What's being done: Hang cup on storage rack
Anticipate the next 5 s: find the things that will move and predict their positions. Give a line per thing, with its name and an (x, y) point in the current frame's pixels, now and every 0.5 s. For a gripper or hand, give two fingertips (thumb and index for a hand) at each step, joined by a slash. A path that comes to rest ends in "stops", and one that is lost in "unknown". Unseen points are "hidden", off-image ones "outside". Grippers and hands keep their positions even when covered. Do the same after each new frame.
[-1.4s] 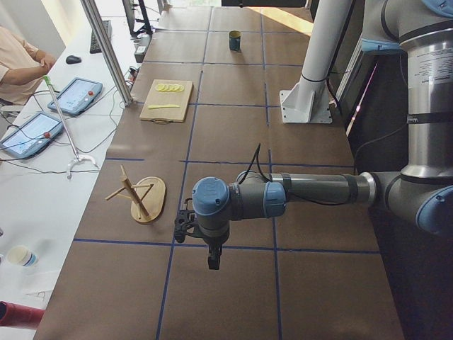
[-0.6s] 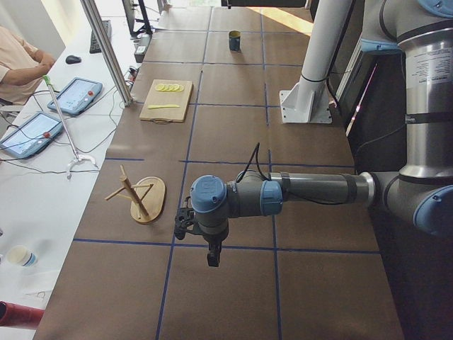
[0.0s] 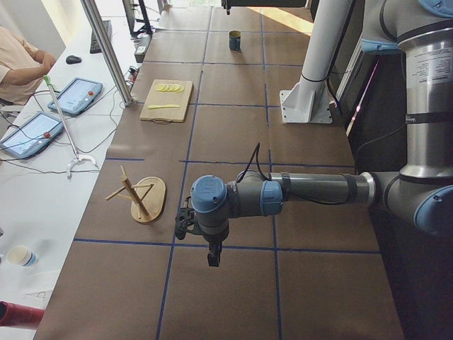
dark teal mug: (234, 40) (234, 40) (234, 40) (234, 40) (234, 41) (229, 45) (224, 49) (224, 62) (227, 81) (228, 95) (228, 98)
hand on the left: (49, 64)/(53, 65) (49, 64)/(53, 65) (49, 64)/(53, 65) (49, 64)/(53, 65) (49, 64)/(53, 65) (49, 64)/(53, 65) (49, 64)/(53, 65) (43, 59)/(48, 62) (34, 50)/(40, 56) (28, 45)/(35, 53) (28, 47)/(36, 56)
robot's right gripper: (227, 15)/(224, 10) (229, 26)/(227, 21) (232, 33)/(230, 27) (234, 38)/(232, 33) (233, 40)/(233, 37) (232, 38)/(232, 38) (222, 44)/(222, 44) (221, 58)/(221, 58) (227, 78)/(227, 77) (226, 93)/(226, 93) (226, 96)/(226, 93)

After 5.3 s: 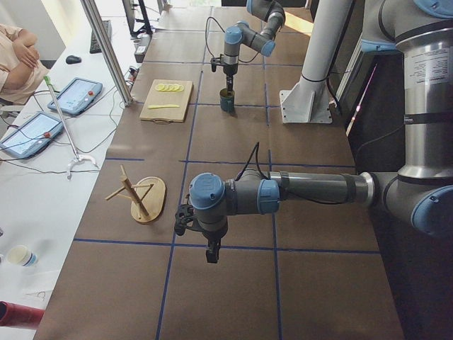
hand on the left: (28, 48)/(36, 58) (25, 42)/(32, 48) (21, 36)/(28, 38) (20, 34)/(26, 36) (20, 36)/(27, 40) (26, 38)/(33, 43) (33, 41)/(41, 46) (38, 43)/(46, 48) stops
hand on the right: outside outside outside outside (30, 59)/(31, 68) (36, 60)/(37, 69) (43, 61)/(44, 71) (49, 62)/(49, 72) stops
robot's left gripper: (216, 257)/(220, 231) (215, 255)/(220, 229) (205, 247)/(212, 223) (193, 240)/(202, 216) (187, 205)/(200, 185) (188, 149)/(205, 137) (201, 125)/(219, 119) (216, 110)/(231, 105) (223, 107)/(238, 103) (226, 108)/(240, 104) (228, 110)/(239, 106)
robot's right gripper: (227, 93)/(227, 86) (217, 70)/(216, 61) (204, 37)/(200, 30) (215, 14)/(211, 8) (229, 7)/(227, 1) stops

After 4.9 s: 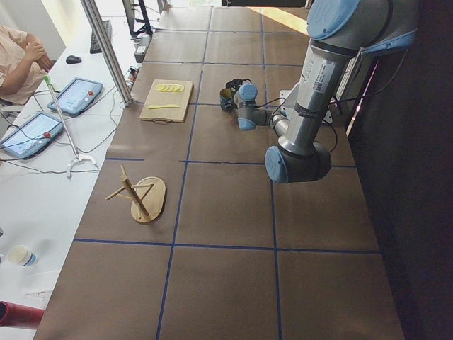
dark teal mug: (227, 100) (223, 95) (219, 90) (215, 85) (192, 90) (167, 95) (144, 102) (137, 120) (131, 138) (127, 145) (125, 147)
hand on the left: (36, 45)/(43, 50) (36, 44)/(44, 48) (36, 43)/(44, 46) (36, 41)/(45, 45) (38, 41)/(46, 45) (40, 41)/(47, 46) (42, 42)/(49, 47) (46, 46)/(53, 51) (50, 50)/(57, 54) (51, 53)/(58, 58) (50, 56)/(57, 60)
hand on the right: (49, 62)/(49, 72) (44, 58)/(44, 67) (40, 54)/(39, 63) (35, 51)/(34, 59) (40, 51)/(41, 59) (45, 52)/(48, 59) (50, 53)/(55, 59) (50, 56)/(54, 61) (50, 58)/(52, 64) (49, 61)/(50, 67) (47, 64)/(48, 70)
robot's left gripper: (227, 109)/(240, 105) (229, 108)/(236, 105) (231, 105)/(234, 103) (226, 96)/(228, 93) (207, 90)/(207, 86) (178, 90)/(176, 86) (145, 95)/(141, 92) (137, 115)/(132, 113) (136, 129)/(132, 128) (138, 139)/(133, 139) (135, 136)/(130, 135)

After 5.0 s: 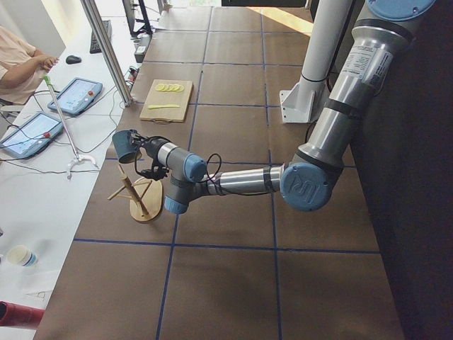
dark teal mug: (125, 147) (124, 151) (123, 156) (121, 161) (125, 165) (125, 169) (123, 174) stops
robot's left gripper: (134, 135)/(130, 135) (131, 132)/(126, 131) (126, 141)/(122, 140) (128, 148)/(124, 148) (133, 154)/(129, 153) (137, 159)/(133, 159) (144, 160)/(129, 159) (154, 146)/(135, 140) (175, 139)/(161, 122) (178, 157)/(178, 132) (164, 176)/(176, 152)

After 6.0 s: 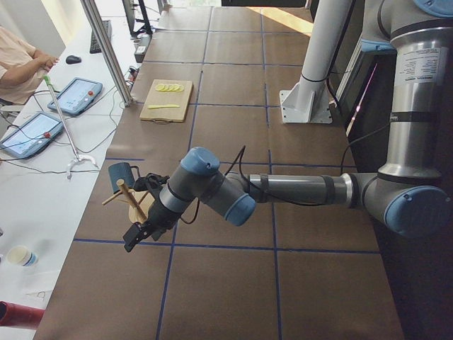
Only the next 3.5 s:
robot's left gripper: (128, 252)/(154, 242) (181, 268)/(195, 246) (210, 260)/(210, 234) (212, 259)/(213, 233) (212, 253)/(216, 227) stops

